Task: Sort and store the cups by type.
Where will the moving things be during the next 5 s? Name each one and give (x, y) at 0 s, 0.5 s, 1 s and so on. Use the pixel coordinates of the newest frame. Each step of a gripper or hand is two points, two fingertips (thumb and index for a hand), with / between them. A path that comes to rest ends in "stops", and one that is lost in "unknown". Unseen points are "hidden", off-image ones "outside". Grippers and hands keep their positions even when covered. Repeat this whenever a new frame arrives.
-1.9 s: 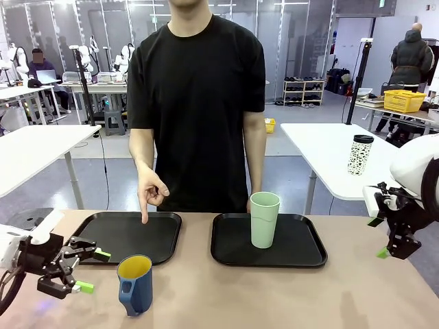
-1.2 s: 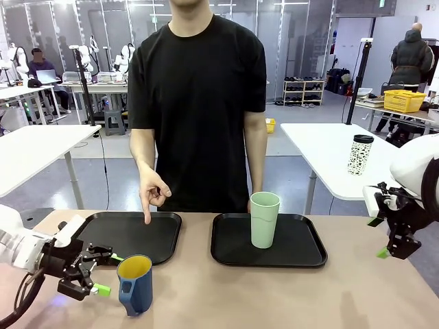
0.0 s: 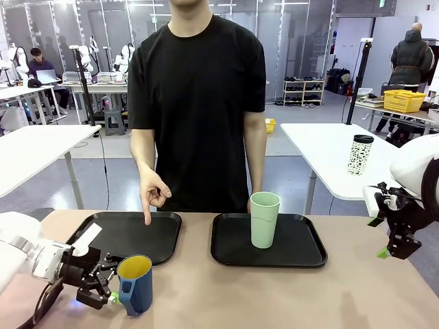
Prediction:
blue mug with yellow interior: (135, 284) (136, 284) (136, 284) (138, 283) (136, 270) (123, 245) (109, 236) (111, 235) (112, 224) (114, 207) (112, 205)
hand on the left: (169, 196)/(148, 223) (170, 195)/(148, 223) (170, 195)/(148, 222) (172, 184)/(158, 208) (174, 173)/(168, 194) outside outside outside outside outside outside
robot's left gripper: (128, 301)/(142, 273) (135, 298)/(149, 270) (138, 300)/(153, 272) (148, 293)/(156, 276) (146, 293)/(157, 272) (133, 250)/(141, 228) (122, 247)/(130, 225) (123, 247)/(132, 225) (125, 232)/(133, 212) (123, 211)/(128, 195) (123, 212)/(128, 196)

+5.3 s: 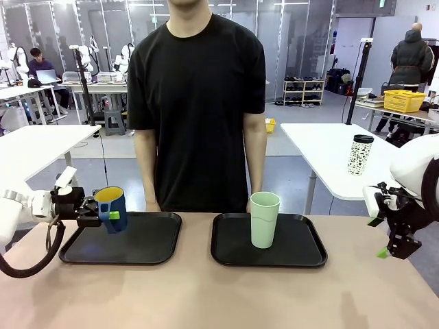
blue mug with yellow interior: (111, 210) (111, 214) (111, 218) (111, 221) stops
robot's left gripper: (121, 216)/(126, 201) (119, 221)/(123, 207) (120, 224)/(125, 210) (122, 226)/(126, 212) (119, 230)/(125, 214) (115, 231)/(120, 214) (106, 232)/(111, 214) (88, 234)/(91, 216) (79, 232)/(77, 212) stops

